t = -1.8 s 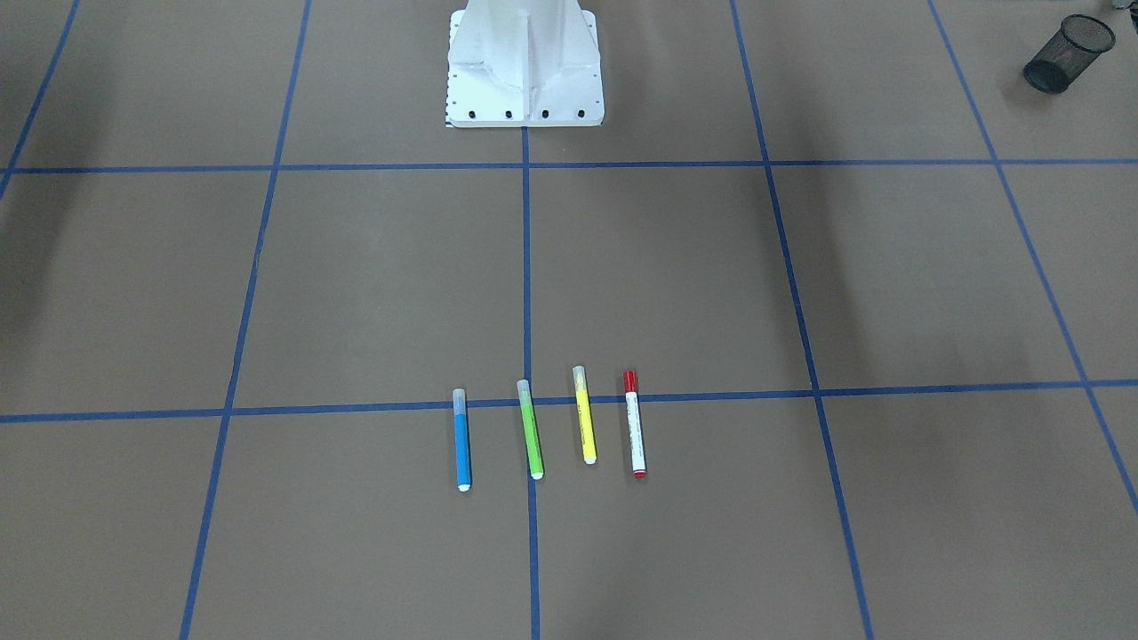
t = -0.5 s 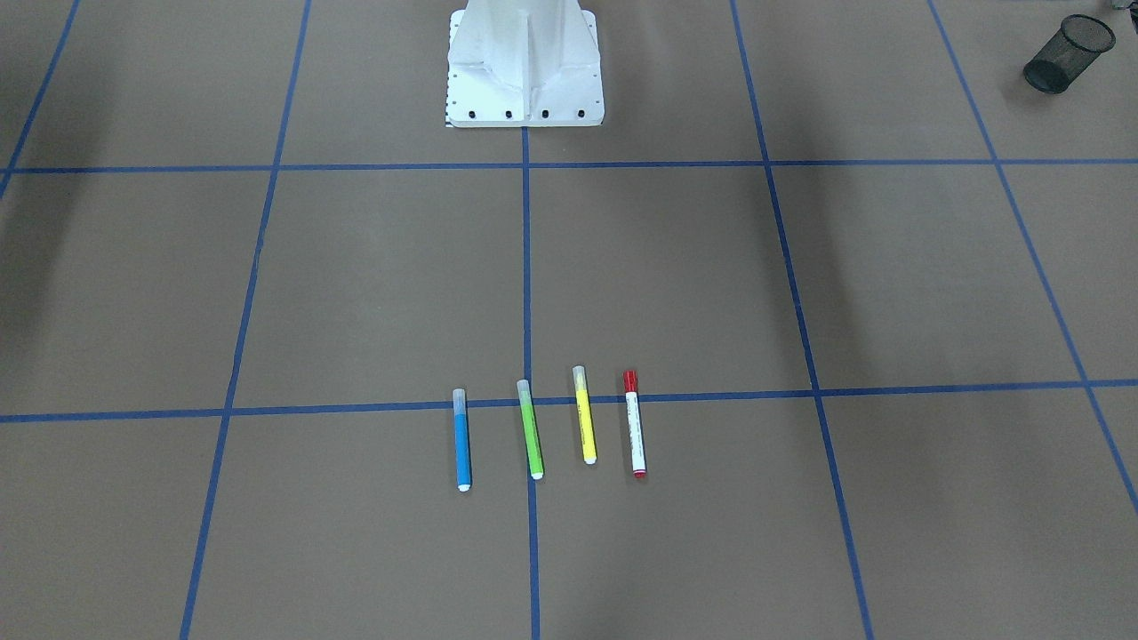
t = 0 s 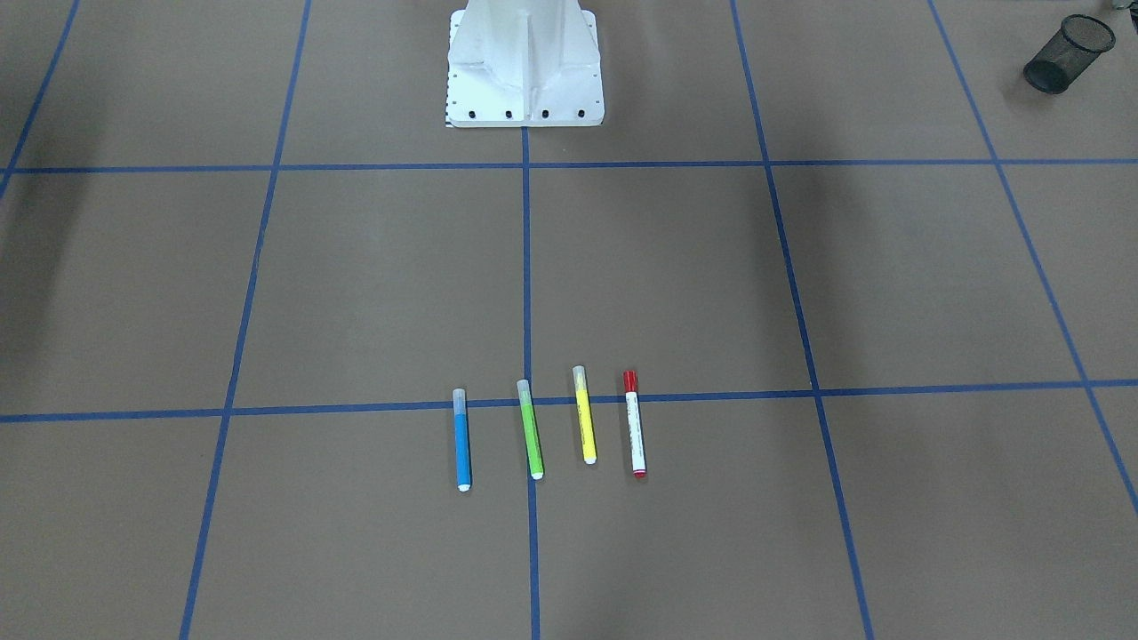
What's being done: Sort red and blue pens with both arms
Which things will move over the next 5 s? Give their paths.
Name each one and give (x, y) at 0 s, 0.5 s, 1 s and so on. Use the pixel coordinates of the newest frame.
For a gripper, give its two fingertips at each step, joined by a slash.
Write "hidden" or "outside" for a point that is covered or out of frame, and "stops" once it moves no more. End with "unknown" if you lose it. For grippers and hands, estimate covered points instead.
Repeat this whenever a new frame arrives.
robot's left gripper: outside outside (1090, 282)/(1021, 259) (899, 300)/(833, 289) (763, 304)/(696, 301) (700, 341)/(633, 340) (652, 365)/(585, 361) (655, 373)/(592, 368) (661, 377)/(603, 374) (664, 382)/(610, 380) (655, 387)/(613, 386)
robot's right gripper: outside outside outside outside (6, 325)/outside stops

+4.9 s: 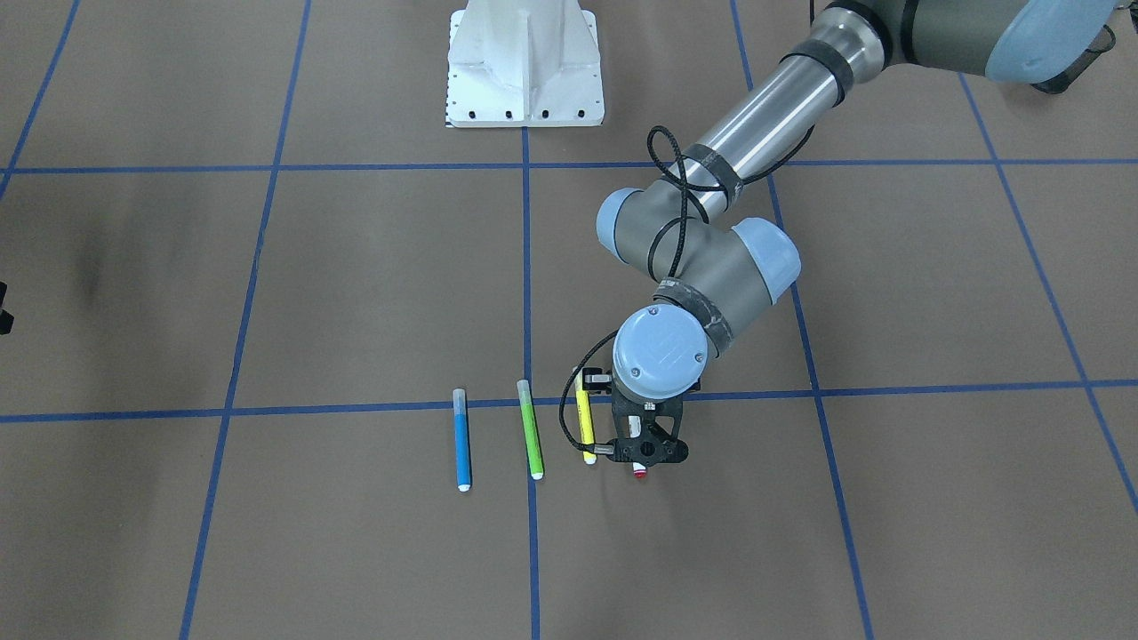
white marker with red cap: (635, 425) (635, 425) (635, 425) (635, 425) (635, 425) (630, 422) (623, 415) (680, 383) (810, 326) (939, 268) hidden
robot's left gripper: (658, 387)/(613, 386) (643, 385)/(617, 385) (639, 383)/(617, 383) (639, 383)/(619, 383) (639, 383)/(620, 383) (633, 383)/(621, 383) (623, 375)/(610, 374) (678, 341)/(665, 340) (847, 278)/(833, 275) (1052, 204)/(1037, 198) outside

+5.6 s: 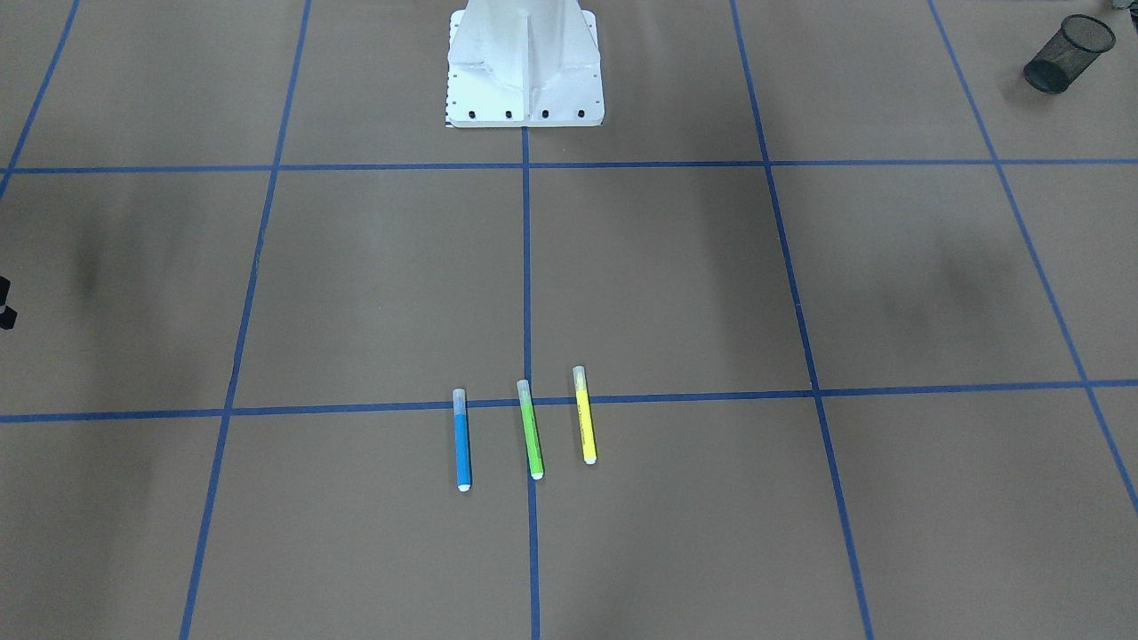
white marker with red cap: hidden hidden hidden hidden hidden (1134, 10) (1128, 8) (1122, 6) (1116, 4) stops

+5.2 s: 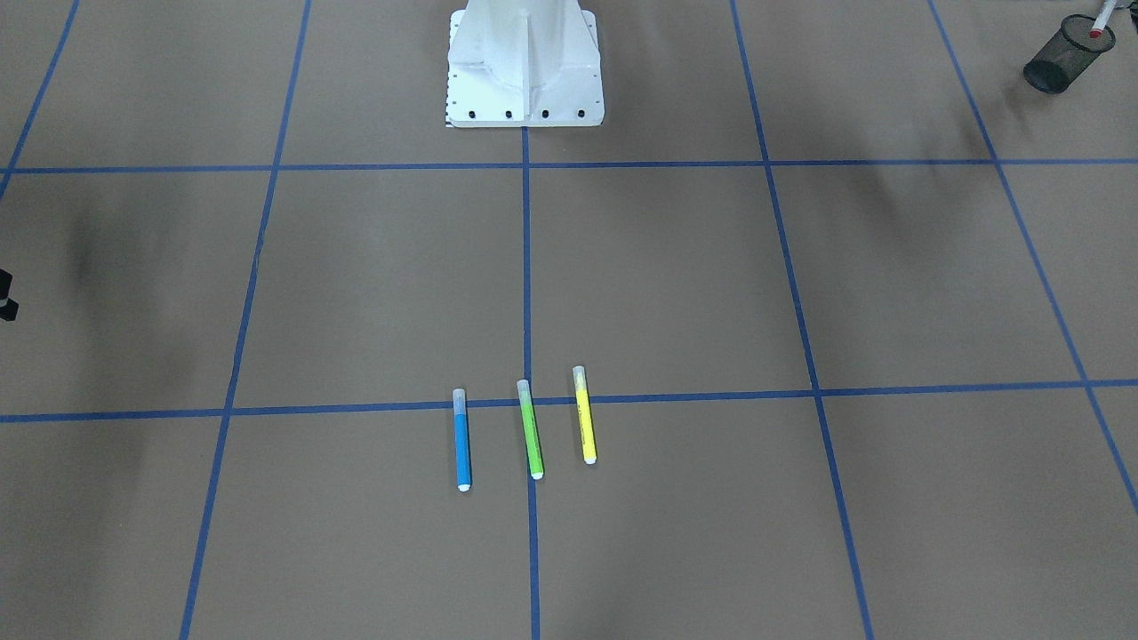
white marker with red cap: (1111, 4) (1107, 6) (1103, 8) (1092, 22) (1080, 38) stops
robot's left gripper: outside outside outside outside outside outside outside/(1097, 25) outside outside outside outside
robot's right gripper: (16, 315)/outside (16, 314)/outside (17, 313)/outside (16, 313)/outside (16, 312)/outside (17, 312)/outside (16, 314)/outside (19, 317)/outside (36, 330)/outside (153, 340)/(76, 345) (302, 328)/(228, 328)

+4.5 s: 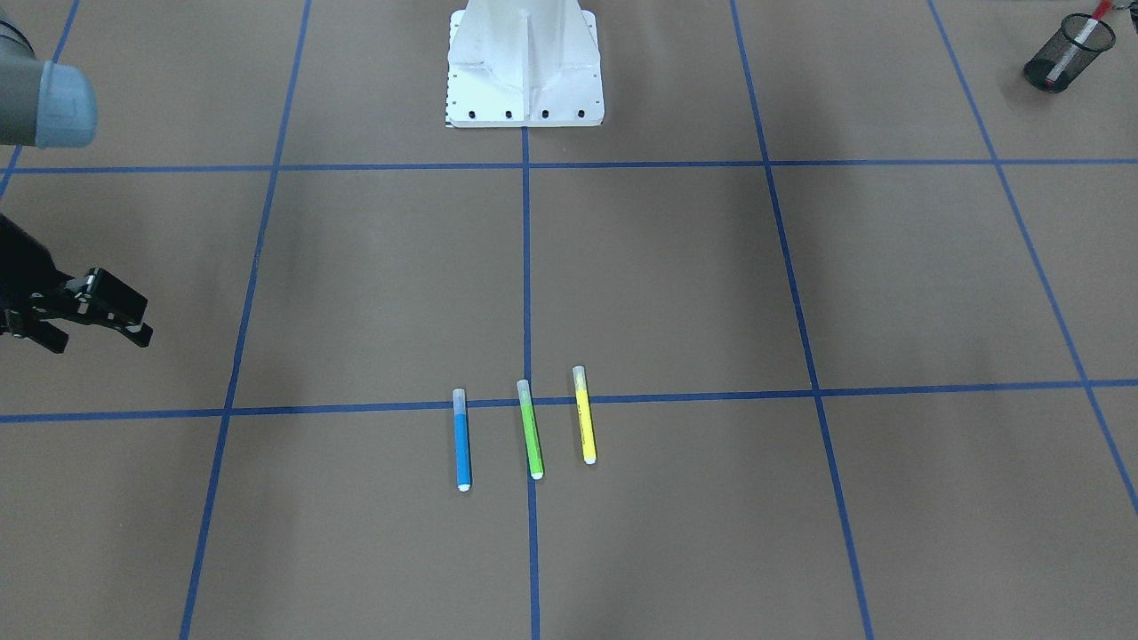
robot's right gripper: (148, 340)/(71, 346) (300, 328)/(225, 329) (412, 356)/(336, 349) (462, 391)/(386, 385) (468, 410)/(393, 408) (486, 413)/(416, 411) (497, 407)/(441, 403) (486, 405)/(450, 402) (481, 405)/(449, 403) stops

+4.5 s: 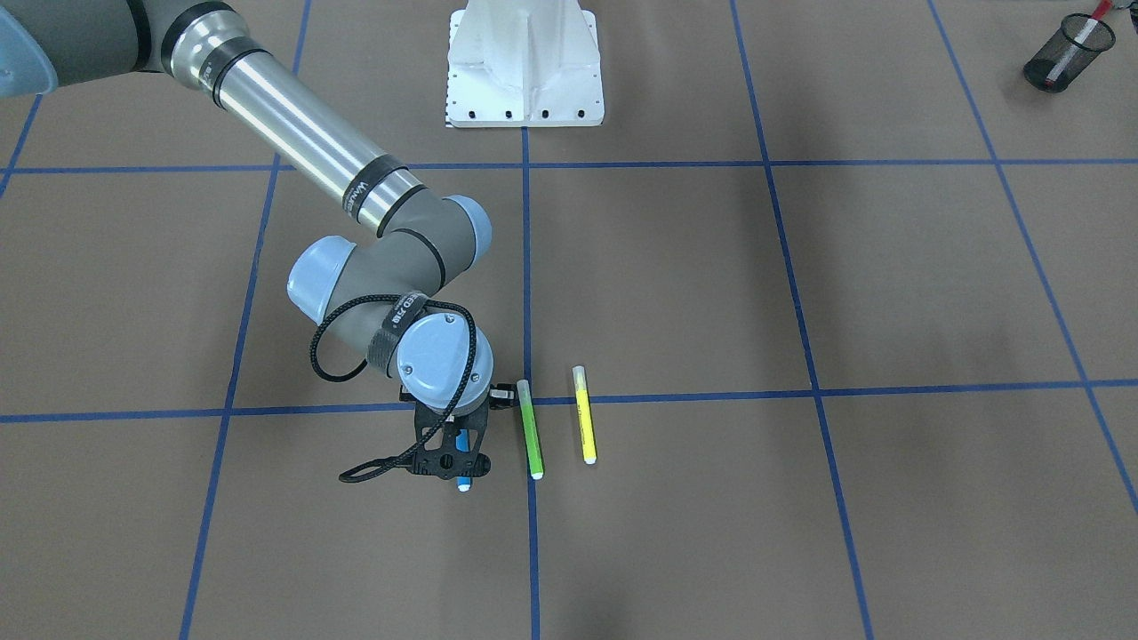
blue pen: (462, 439) (462, 440) (461, 442) (458, 438) (451, 424) (424, 404) (366, 378) (293, 340) (160, 254) (68, 194) hidden
robot's right gripper: (477, 405)/(448, 404) (474, 405)/(447, 404) (466, 405)/(454, 405) (474, 406)/(461, 406) (462, 383)/(448, 384) (445, 369)/(432, 371) (383, 332)/(370, 336) (306, 310)/(292, 315) (182, 229)/(167, 234) (16, 139)/outside outside

